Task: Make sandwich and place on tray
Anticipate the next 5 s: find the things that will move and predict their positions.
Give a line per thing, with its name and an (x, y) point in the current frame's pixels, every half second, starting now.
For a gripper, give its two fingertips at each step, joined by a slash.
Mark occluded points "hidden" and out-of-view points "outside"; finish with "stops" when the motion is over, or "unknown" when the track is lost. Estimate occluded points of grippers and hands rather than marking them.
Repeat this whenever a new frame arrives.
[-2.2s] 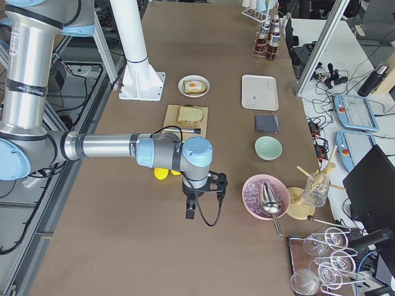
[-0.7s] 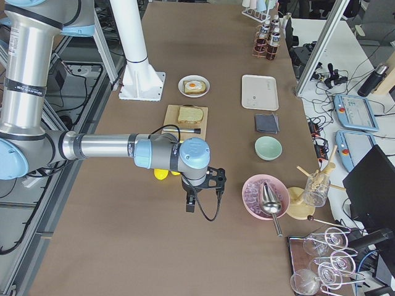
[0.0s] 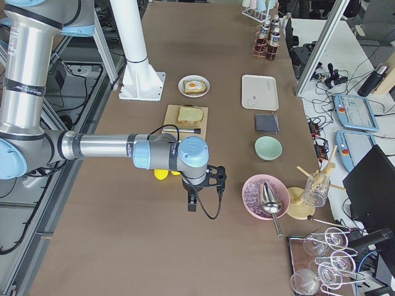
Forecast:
robot's left gripper: outside outside outside (226, 12)/(223, 14) (226, 25)/(224, 27) (225, 32)/(223, 33) (225, 34)/(223, 35) (224, 36)/(222, 38) stops
robot's right gripper: (195, 185)/(193, 207) (201, 180)/(203, 201) (207, 165)/(209, 187) (208, 148)/(209, 168) (211, 127)/(209, 145) (210, 112)/(207, 127) (203, 107)/(200, 121) (198, 110)/(195, 123) (195, 112)/(193, 123) (193, 116)/(190, 127) (193, 117)/(190, 127)

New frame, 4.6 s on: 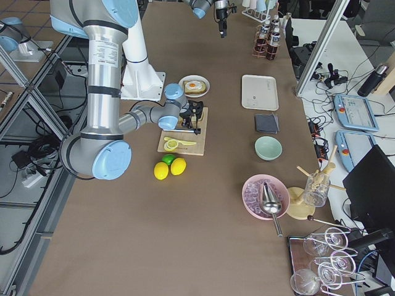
plain bread slice: (190, 115) (190, 115) (190, 115) (190, 114) (194, 102) (197, 89) (196, 84) stops
robot's right gripper: (193, 117)/(190, 127) (193, 117)/(190, 127) (192, 118)/(191, 125) (192, 119)/(192, 120) (196, 108)/(196, 109) (202, 93)/(201, 94) (196, 79)/(196, 80) (196, 80)/(196, 80) (198, 80)/(198, 81) (197, 83)/(197, 83) (195, 85)/(195, 85)

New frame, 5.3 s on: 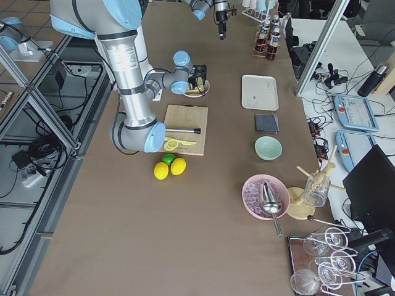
robot's left gripper: (223, 39)/(221, 41) (223, 40)/(221, 42) (223, 40)/(221, 42) (223, 40)/(221, 42) (220, 45)/(219, 46) (212, 54)/(211, 55) (200, 69)/(199, 72) (194, 74)/(192, 77) (195, 74)/(193, 77) (196, 72)/(193, 76) (195, 76)/(194, 79)
robot's right gripper: (195, 86)/(195, 86) (197, 86)/(197, 87) (198, 84)/(198, 88) (199, 77)/(199, 90) (209, 85)/(207, 98) (216, 106)/(214, 119) (215, 134)/(215, 149) (207, 171)/(208, 190) (211, 182)/(211, 203) (210, 185)/(208, 207) (210, 185)/(208, 207)

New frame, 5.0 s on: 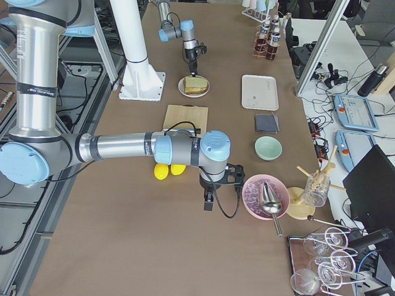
plain bread slice: (195, 84) (194, 84) (193, 84) (197, 82) (214, 78) (237, 79) (252, 82) (262, 85) (264, 88) stops
white round plate: (194, 86) (193, 86) (192, 86) (196, 85) (213, 81) (235, 82) (250, 84) (260, 87) (263, 90) stops
bread slice with fried egg: (194, 87) (194, 87) (193, 87) (197, 86) (214, 82) (236, 83) (251, 85) (261, 88) (263, 91) stops
robot's left gripper: (195, 76)/(194, 79) (195, 76)/(193, 79) (194, 78)/(194, 79) (197, 78)/(197, 78) (213, 73)/(213, 73) (234, 72)/(234, 72) (250, 75)/(250, 75) (258, 78)/(258, 78) (259, 77)/(260, 79) (243, 63)/(245, 67) (225, 42)/(224, 46)

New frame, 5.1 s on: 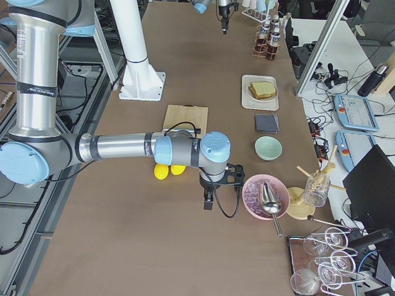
robot's left gripper: (225, 34)/(224, 38) (233, 3)/(229, 8) outside/(222, 1) outside outside outside stops
robot's right gripper: (209, 184)/(208, 206) (208, 185)/(206, 207) (207, 186)/(205, 208) (205, 189)/(202, 211) stops

